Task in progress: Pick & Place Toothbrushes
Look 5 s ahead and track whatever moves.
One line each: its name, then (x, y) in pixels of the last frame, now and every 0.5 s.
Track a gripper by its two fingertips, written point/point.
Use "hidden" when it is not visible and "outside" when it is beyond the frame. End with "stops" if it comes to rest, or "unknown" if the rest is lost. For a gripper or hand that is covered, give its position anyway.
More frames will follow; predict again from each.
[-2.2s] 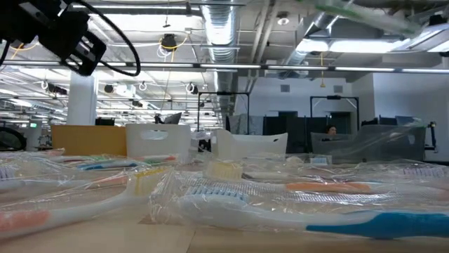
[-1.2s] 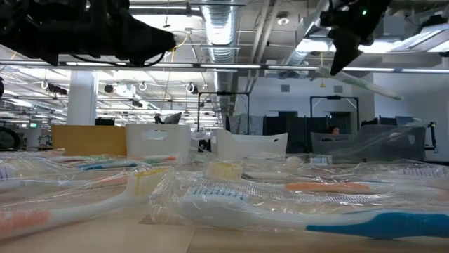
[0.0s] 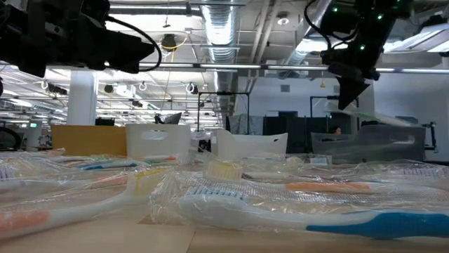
wrapped green and white toothbrush: (370, 116) (368, 134) (370, 137) (368, 138) (362, 137) (364, 147) stops
robot's left gripper: (154, 48)/(142, 43) (166, 63)/(160, 61) (168, 67)/(163, 65) (168, 66)/(163, 64) (168, 67)/(163, 64) (163, 77)/(158, 75) stops
robot's right gripper: (338, 109)/(338, 109) (338, 133)/(338, 133) (340, 139)/(340, 139) (336, 138)/(336, 138) (330, 137)/(330, 137) (331, 138)/(334, 137) (324, 115)/(329, 116) (316, 46)/(313, 51) (359, 87)/(344, 87) (414, 106)/(385, 105) (444, 118)/(409, 118)

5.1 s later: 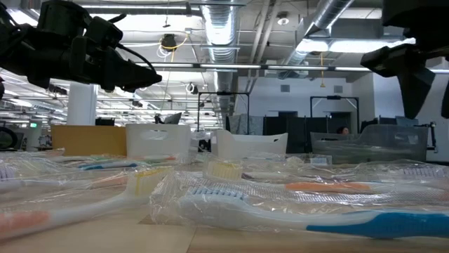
wrapped purple toothbrush: (431, 174) (431, 174) (431, 174) (431, 174) (431, 174) (431, 174) (432, 174) (409, 158) (350, 120) (284, 81) (208, 43)
robot's left gripper: (162, 78)/(157, 75) (162, 79)/(157, 75) (162, 79)/(157, 75) (162, 79)/(157, 75) (162, 79)/(157, 75) (162, 79)/(157, 75) (162, 79)/(157, 75) (162, 79)/(157, 75) (162, 79)/(157, 75) (162, 70)/(157, 66) (159, 36)/(153, 35)
robot's right gripper: outside/(413, 118) outside/(431, 122) outside/(440, 159) outside/(448, 190) outside/(447, 189) outside/(446, 190) outside/(446, 190) outside (421, 161)/(420, 161) (274, 82)/(274, 81) (204, 45)/(204, 45)

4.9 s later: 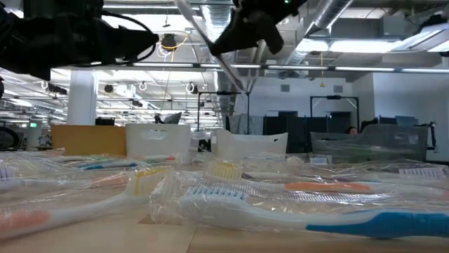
wrapped purple toothbrush: (209, 44) (203, 41) (204, 42) (204, 42) (204, 46) (203, 62) (192, 65) (178, 73) (173, 90) (170, 105) (168, 112)
robot's left gripper: (159, 38)/(152, 36) (174, 23)/(170, 21) (199, 34)/(195, 30) (203, 20)/(197, 14) (203, 29)/(203, 28) (203, 42)/(203, 41) (194, 50)/(194, 50) (186, 52)/(186, 52) (184, 97)/(184, 97) (178, 108)/(178, 108) (176, 109)/(177, 109)
robot's right gripper: (210, 51)/(210, 51) (201, 43)/(201, 43) (202, 45)/(202, 45) (203, 45)/(203, 45) (204, 48)/(204, 47) (223, 67)/(222, 62) (269, 93)/(268, 90) (265, 88)/(264, 86) stops

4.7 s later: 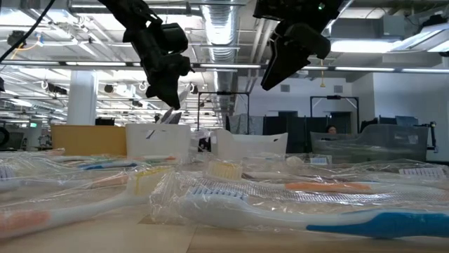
wrapped purple toothbrush: (169, 111) (167, 113) (162, 114) (160, 115) hidden hidden hidden hidden hidden hidden hidden
robot's left gripper: (177, 109)/(177, 108) (174, 110)/(175, 110) (168, 112)/(169, 111) (168, 112)/(169, 111) (168, 112)/(169, 111) (166, 114)/(169, 111) (167, 97)/(171, 94) (169, 69)/(169, 63) (157, 74)/(152, 66) stops
robot's right gripper: (263, 88)/(262, 86) (263, 88)/(262, 86) (263, 88)/(262, 86) (262, 90)/(261, 87) (262, 90)/(261, 87) (262, 90)/(261, 87) (268, 93)/(265, 92) (247, 82)/(246, 82) (232, 133)/(233, 129) (232, 153)/(236, 145) (232, 170)/(235, 161)

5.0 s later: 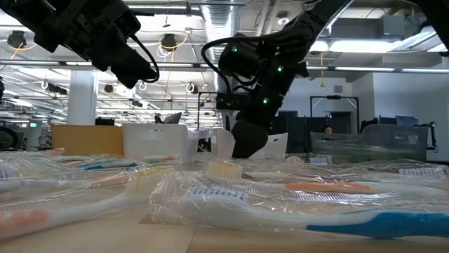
wrapped green and white toothbrush: (257, 162) (257, 163) (257, 163) (268, 151) (297, 119) (325, 87) (350, 98) (356, 113) (363, 121) (364, 128) (362, 130)
robot's right gripper: (232, 170)/(235, 161) (234, 173)/(236, 170) (236, 173)/(236, 173) (243, 157)/(243, 156) (274, 116)/(274, 115) (325, 87)/(325, 87) (348, 106)/(348, 106) (352, 115)/(352, 115) (365, 125)/(365, 124) (361, 131)/(361, 130) (362, 133)/(362, 133)

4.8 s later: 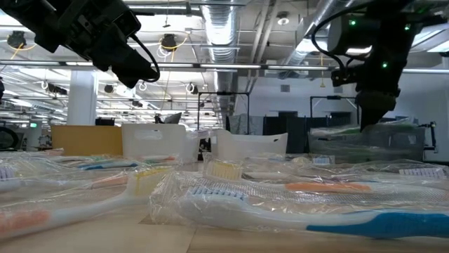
wrapped green and white toothbrush: (361, 129) (363, 132) (363, 137) (363, 145) stops
robot's left gripper: (156, 75)/(150, 67) (156, 75)/(150, 67) (156, 75)/(150, 67) (156, 75)/(150, 67) (154, 70)/(146, 62) (125, 78)/(108, 76) (43, 117)/(11, 115) outside outside stops
robot's right gripper: (361, 132)/(362, 132) (362, 135)/(362, 135) (363, 138)/(364, 137) (358, 139)/(361, 133) (323, 112)/(324, 110) (304, 80)/(301, 83) (301, 73)/(297, 77) stops

